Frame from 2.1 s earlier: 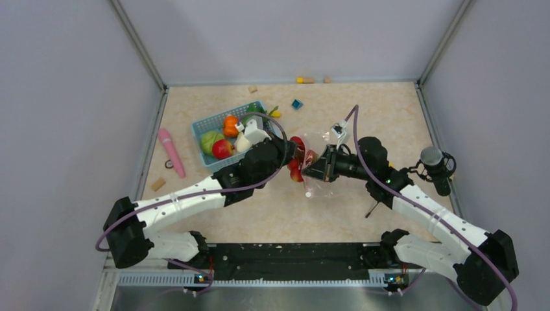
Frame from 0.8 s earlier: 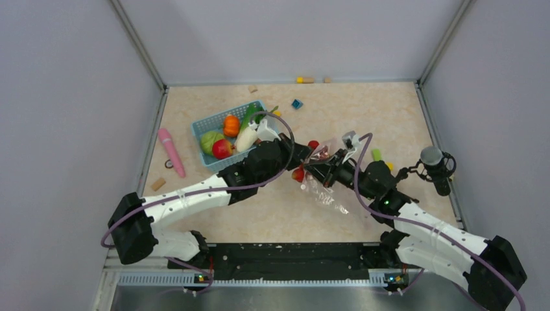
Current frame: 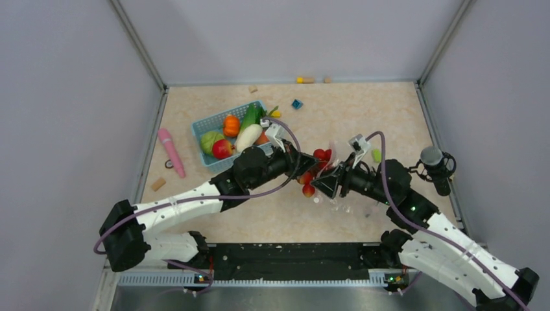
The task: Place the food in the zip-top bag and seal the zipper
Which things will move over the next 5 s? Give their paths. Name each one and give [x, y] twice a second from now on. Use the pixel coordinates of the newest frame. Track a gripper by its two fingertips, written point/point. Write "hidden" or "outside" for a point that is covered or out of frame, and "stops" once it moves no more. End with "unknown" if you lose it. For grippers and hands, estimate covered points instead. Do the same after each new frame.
bunch of small red fruits: [316, 172] [327, 193] [331, 193] [335, 194] [323, 192] [318, 183] [310, 175] [309, 170] [311, 165] [311, 161] [308, 159]
clear zip-top bag: [341, 183] [357, 193] [362, 195] [368, 189] [343, 181] [329, 173] [325, 168] [325, 168] [329, 168] [331, 167] [330, 160]
left gripper: [319, 162]/[316, 166] [330, 173]/[327, 178] [334, 174]/[331, 178] [338, 175]/[335, 179] [324, 171]/[322, 175] [317, 163]/[314, 168] [308, 156]/[306, 161] [305, 152]/[303, 156] [306, 149]/[304, 154] [305, 147]/[303, 152] [300, 146]/[299, 150]
right gripper: [314, 179]/[313, 185] [330, 168]/[338, 179] [340, 170]/[345, 178] [341, 167]/[343, 172] [324, 165]/[325, 169] [315, 170]/[317, 175] [314, 174]/[317, 178] [320, 174]/[322, 178] [318, 168]/[320, 172] [314, 164]/[315, 169] [309, 170]/[310, 174]

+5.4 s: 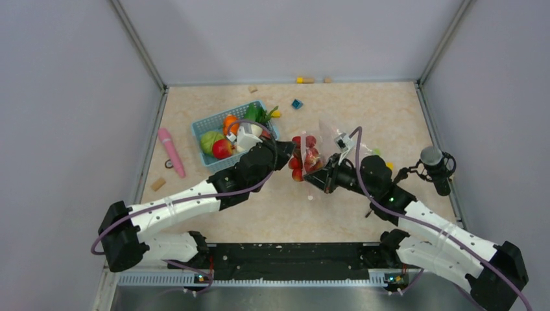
bunch of small red fruits: [305, 158] [305, 156] [303, 154] [300, 152] [295, 151] [294, 150] [294, 151] [292, 148] [290, 145] [290, 145] [292, 149]
clear zip-top bag: [329, 154] [337, 145] [333, 137] [323, 136] [307, 142] [306, 142] [307, 143] [306, 143] [304, 147] [312, 162] [319, 176]
left gripper: [296, 144]/[295, 149] [292, 145]/[292, 149] [287, 147]/[288, 151] [282, 147]/[284, 150] [277, 145]/[279, 148] [275, 145]/[278, 147] [276, 146]/[279, 148] [278, 143]/[281, 146] [281, 140]/[283, 144] [283, 140]/[286, 143] [288, 143]/[290, 147]
right gripper: [304, 175]/[305, 179] [301, 176]/[301, 180] [305, 171]/[302, 178] [312, 171]/[312, 181] [319, 175]/[327, 190] [312, 172]/[320, 186] [311, 166]/[316, 181] [309, 162]/[312, 174] [307, 162]/[310, 170] [305, 161]/[307, 166] [304, 160]/[305, 163]

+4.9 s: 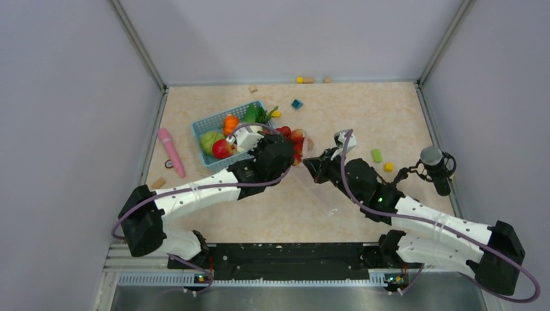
bunch of small red fruits: [290, 145] [298, 158] [305, 170] [308, 177] [310, 186] [312, 186] [313, 187] [309, 190] [306, 193] [308, 193] [310, 192]
clear zip-top bag: [318, 174] [322, 183] [327, 193] [323, 203] [327, 210] [326, 210] [326, 209] [326, 212] [326, 214] stops
left gripper: [285, 140]/[288, 143] [295, 151]/[296, 155] [305, 161]/[304, 165] [310, 167]/[309, 172] [313, 178]/[312, 183] [294, 163]/[306, 174] [269, 147]/[293, 161] [271, 153]/[292, 172] [273, 159]/[291, 183] [280, 164]/[296, 188] [289, 169]/[304, 190]
right gripper: [303, 160]/[304, 163] [308, 160]/[309, 163] [313, 160]/[314, 164] [318, 169]/[319, 173] [321, 173]/[321, 176] [320, 174]/[320, 178] [319, 175]/[320, 179] [317, 180]/[318, 183] [315, 185]/[316, 187] stops

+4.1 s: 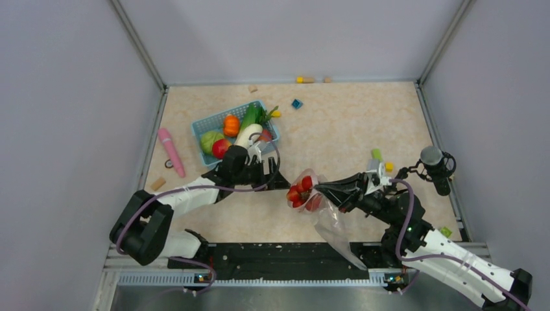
bunch of small red fruits: [305, 193] [308, 192] [311, 192] [312, 189] [309, 186] [306, 171] [302, 169] [297, 167] [294, 164] [299, 166] [302, 167]
clear zip-top bag: [326, 215] [327, 216] [329, 217] [330, 216] [325, 206] [315, 194] [305, 163] [305, 152] [307, 150] [308, 152] [311, 151]
left gripper: [273, 160]/[290, 186] [282, 165]/[298, 188] [290, 170]/[305, 191] [291, 173]/[306, 194] [293, 175]/[303, 191] [294, 169]/[296, 172] [288, 140]/[288, 143] [296, 127]/[296, 130] [305, 125]/[305, 129] [306, 123]/[311, 135] [297, 114]/[307, 138]
right gripper: [315, 186]/[315, 188] [313, 185]/[314, 187] [311, 184]/[312, 186] [312, 182]/[313, 185] [308, 173]/[309, 175] [313, 174]/[314, 177] [331, 162]/[333, 165] [339, 153]/[343, 165] [333, 150]/[339, 172] [328, 145]/[331, 162] [335, 144]/[338, 160]

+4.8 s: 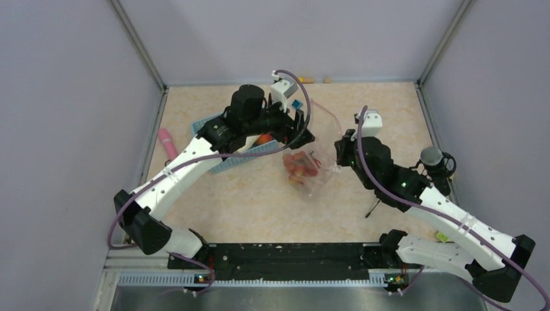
white radish with green leaves: [253, 132] [253, 132] [253, 132] [253, 132] [253, 132] [253, 132] [261, 113] [287, 92] [317, 107] [310, 126] [304, 146]
left gripper: [303, 113]/[315, 139] [287, 117]/[291, 137] [272, 120]/[267, 134] [258, 123]/[247, 132] [259, 125]/[247, 133] [261, 127]/[247, 133] [261, 114]/[258, 121] [271, 101]/[290, 118] [305, 105]/[319, 129] [309, 110]/[322, 134] [314, 114]/[326, 138]
right gripper: [336, 143]/[339, 161] [333, 144]/[336, 157] [331, 145]/[333, 154] [328, 146]/[331, 151] [328, 146]/[331, 151] [328, 146]/[331, 151] [327, 146]/[330, 151] [323, 147]/[326, 152] stops

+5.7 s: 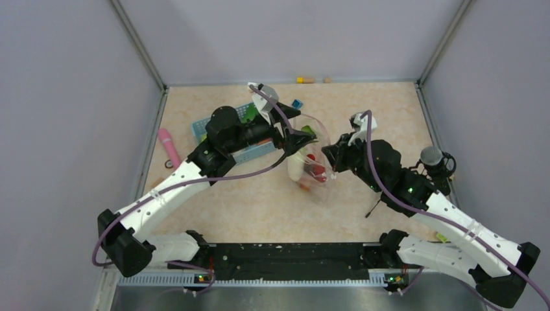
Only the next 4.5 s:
red and yellow apple: hidden hidden [223, 149] [223, 149] [223, 149] [223, 149] hidden hidden [289, 122] [309, 128]
left gripper: [301, 113]/[314, 138] [260, 112]/[270, 138] [229, 114]/[238, 139] [229, 124]/[236, 145] [228, 135]/[235, 151] [223, 139]/[233, 151] [224, 129]/[234, 145] [246, 117]/[258, 138] [278, 114]/[294, 135] [301, 116]/[313, 141]

